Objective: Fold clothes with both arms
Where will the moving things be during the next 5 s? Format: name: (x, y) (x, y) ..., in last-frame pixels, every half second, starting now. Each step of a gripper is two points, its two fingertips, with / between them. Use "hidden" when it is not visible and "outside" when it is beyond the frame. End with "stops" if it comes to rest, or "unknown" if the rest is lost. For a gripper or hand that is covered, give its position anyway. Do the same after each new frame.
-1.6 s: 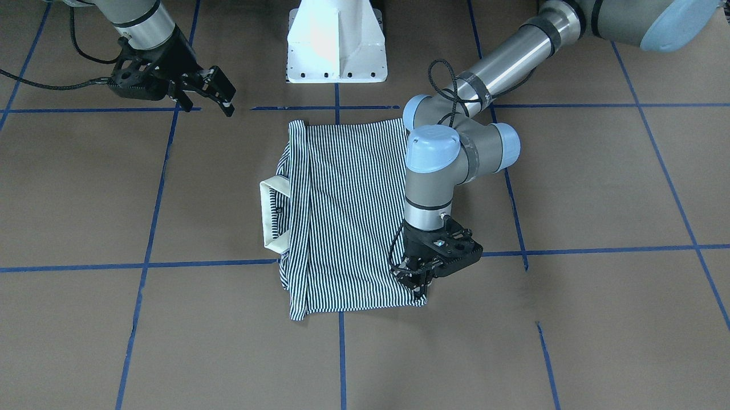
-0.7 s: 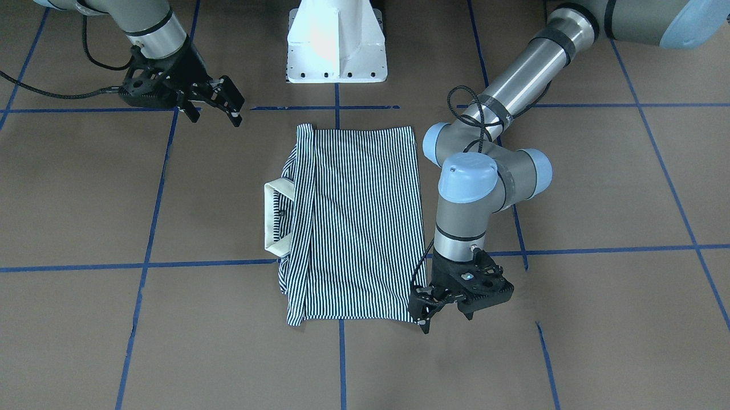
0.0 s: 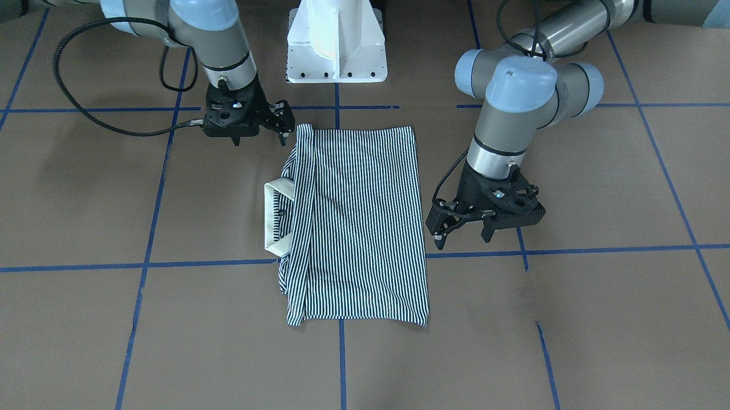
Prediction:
robot's left gripper: (482, 243)/(439, 249) (485, 205)/(441, 209) (484, 201)/(441, 205) (482, 200)/(440, 204) (481, 200)/(438, 204) (477, 201)/(435, 204) (473, 200)/(430, 202) stops
robot's right gripper: (283, 143)/(240, 144) (318, 141)/(278, 141) (329, 144)/(292, 142) (321, 140)/(285, 138) (316, 140)/(281, 139) (306, 141)/(270, 139) (275, 143)/(238, 140) (273, 146)/(234, 146) (310, 169)/(271, 173) (305, 168)/(268, 171) (299, 168)/(262, 171)

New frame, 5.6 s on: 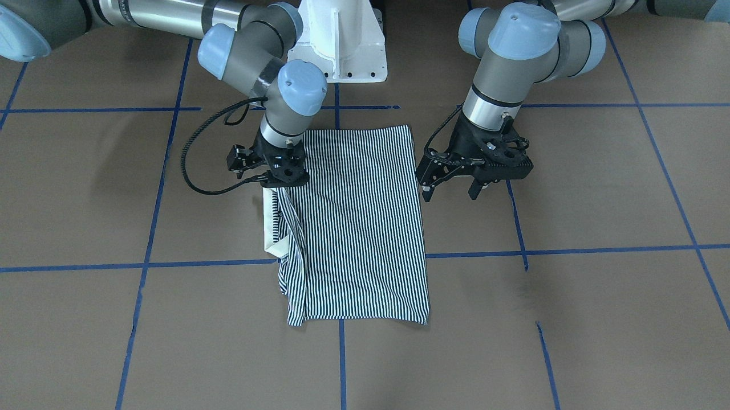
robot's left gripper: (469, 198)/(427, 199) (469, 197)/(426, 199) (470, 195)/(427, 195) (483, 196)/(439, 196) (506, 196)/(461, 196) stops
robot's right gripper: (277, 174)/(238, 176) (240, 178)/(196, 180) (297, 229)/(253, 234) (316, 241)/(274, 248) (314, 236)/(274, 243) (307, 234)/(267, 240) (303, 233)/(264, 240) (260, 249)/(216, 256) (222, 260)/(172, 271) (263, 253)/(213, 264) (295, 272)/(249, 284)

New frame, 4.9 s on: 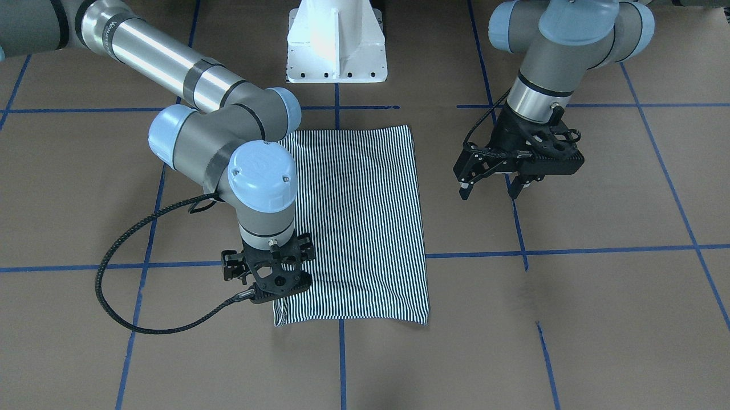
robot's left gripper: (509, 197)/(464, 197) (510, 195)/(465, 195) (510, 195)/(464, 194) (507, 191)/(462, 191) (457, 163)/(420, 172) (423, 130)/(395, 147) (414, 116)/(389, 134) (415, 120)/(390, 139) (414, 124)/(392, 140) (406, 131)/(399, 137) (401, 132)/(400, 133)
robot's right gripper: (293, 268)/(245, 279) (283, 277)/(238, 288) (268, 283)/(223, 292) (276, 273)/(230, 283) (260, 211)/(214, 215) (266, 167)/(222, 166) (267, 160)/(224, 159) stops

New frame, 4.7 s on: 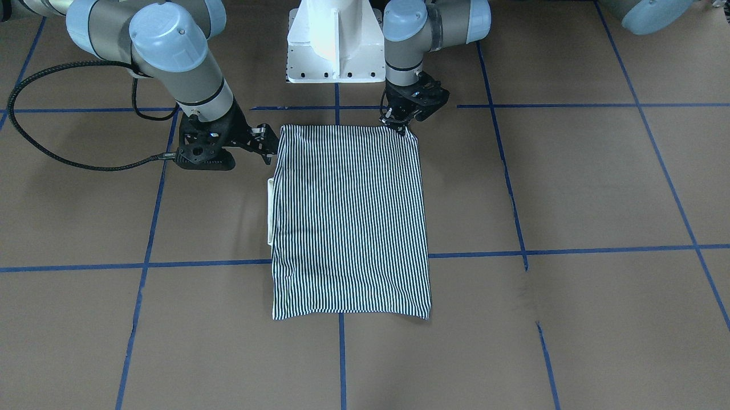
robot's left gripper: (402, 133)/(401, 134) (400, 130)/(399, 130) (399, 126)/(398, 126) (397, 124)/(396, 124) stops
robot's right gripper: (268, 161)/(224, 160) (271, 158)/(229, 156) (299, 145)/(264, 132) (321, 139)/(294, 119) (331, 154)/(307, 132) (322, 155)/(299, 132) (316, 148)/(293, 126) (316, 146)/(293, 125) (315, 144)/(298, 129) (314, 143)/(302, 131) (311, 136)/(310, 135)

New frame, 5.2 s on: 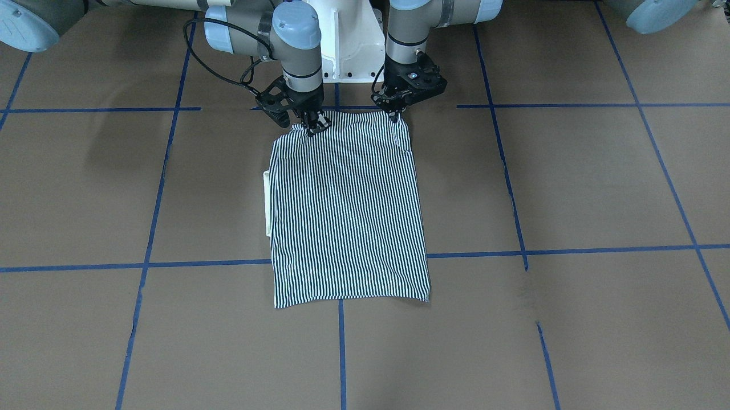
striped shirt with white collar: (347, 211) (348, 202) (349, 193) (350, 186) (351, 192) (353, 205) (357, 227) (353, 233) stops
robot's left gripper: (395, 120)/(393, 121) (389, 112)/(388, 112) (387, 86)/(386, 86) (392, 91)/(391, 91) (402, 108)/(401, 109) (409, 129)/(408, 129) (442, 198)/(432, 202) (473, 221)/(442, 236) (468, 217)/(434, 231) (474, 216)/(439, 229) (488, 210)/(453, 222)
robot's right gripper: (312, 134)/(311, 133) (311, 126)/(309, 125) (307, 112)/(306, 111) (308, 116)/(307, 115) (303, 131)/(301, 130) (305, 152)/(304, 151) (323, 231)/(321, 230) (318, 287)/(294, 273) (326, 279)/(287, 260) (342, 247)/(298, 243) (333, 259)/(291, 262)

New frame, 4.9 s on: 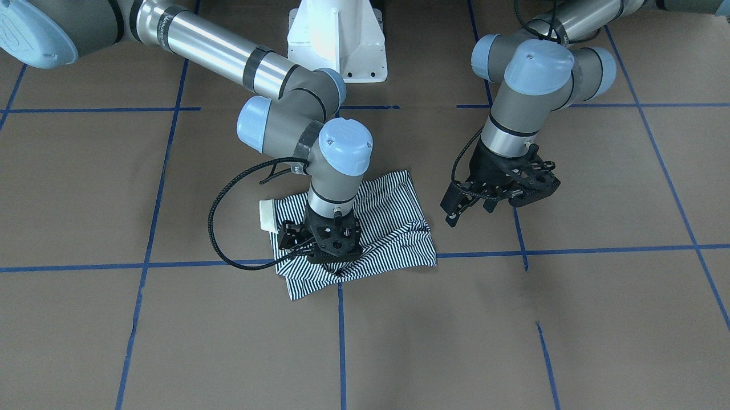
robot's left gripper: (486, 212)/(451, 224) (489, 208)/(454, 220) (475, 216)/(441, 228) (446, 225)/(413, 237) (435, 234)/(409, 244) (427, 241)/(412, 246) (422, 247)/(421, 247) (432, 255)/(432, 255) (440, 258)/(440, 258) (457, 259)/(439, 265) (543, 262)/(502, 269)
robot's right gripper: (336, 254)/(294, 257) (309, 298)/(266, 306) (290, 326)/(241, 337) (285, 319)/(233, 331) (277, 315)/(224, 327) (277, 315)/(224, 327) (275, 315)/(222, 327) (273, 315)/(220, 326) (270, 315)/(218, 327) (259, 315)/(206, 325) (156, 300)/(96, 309)

